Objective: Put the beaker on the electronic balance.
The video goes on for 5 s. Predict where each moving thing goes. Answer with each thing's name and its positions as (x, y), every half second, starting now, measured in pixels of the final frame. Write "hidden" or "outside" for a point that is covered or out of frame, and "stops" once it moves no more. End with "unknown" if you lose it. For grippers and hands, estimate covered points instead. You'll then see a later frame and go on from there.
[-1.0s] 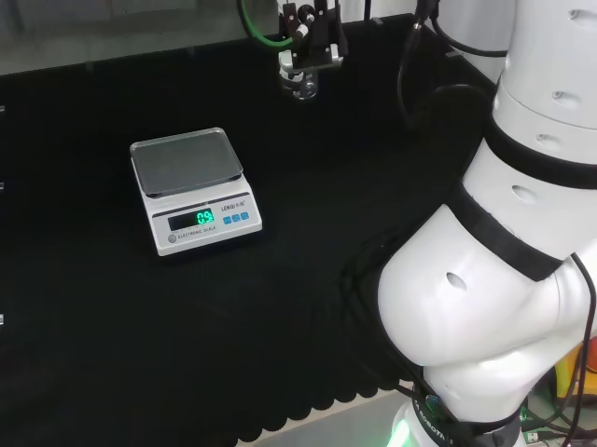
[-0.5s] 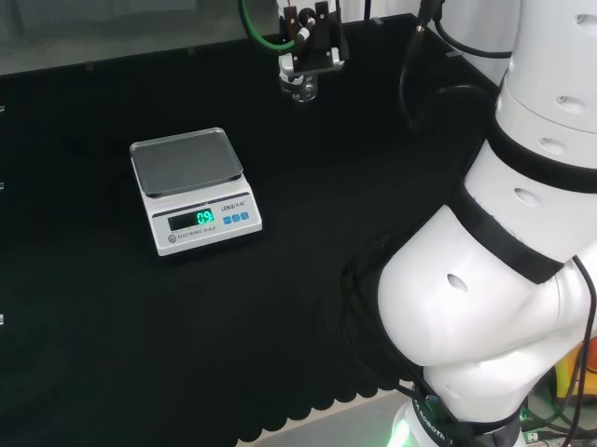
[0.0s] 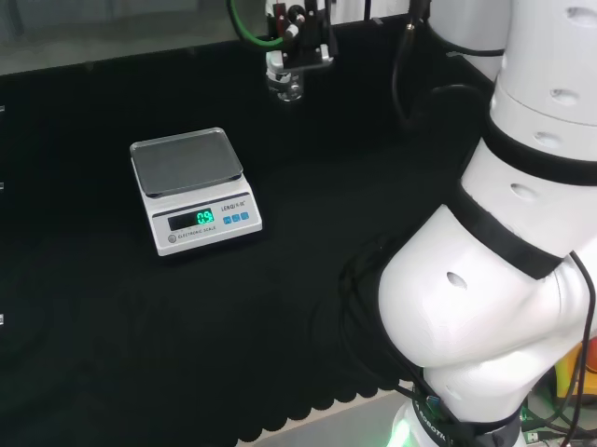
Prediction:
clear glass beaker: (289, 75) (248, 84) (212, 108) (203, 117) (202, 125) (197, 131) (195, 137) (188, 144) (188, 148) (182, 149) (178, 149)
robot's hand: (292, 74) (250, 82) (215, 108) (204, 119) (208, 126) (199, 130) (197, 135) (188, 143) (193, 149) (179, 150) (167, 149)

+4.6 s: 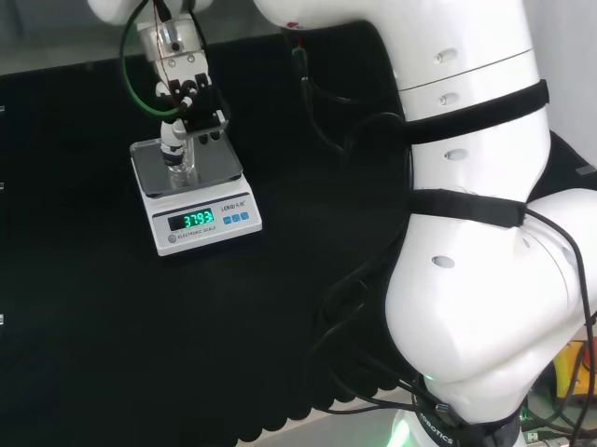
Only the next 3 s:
robot's hand: (176, 149) (168, 150) (171, 151) (178, 150) (173, 149) (168, 147) (165, 125)

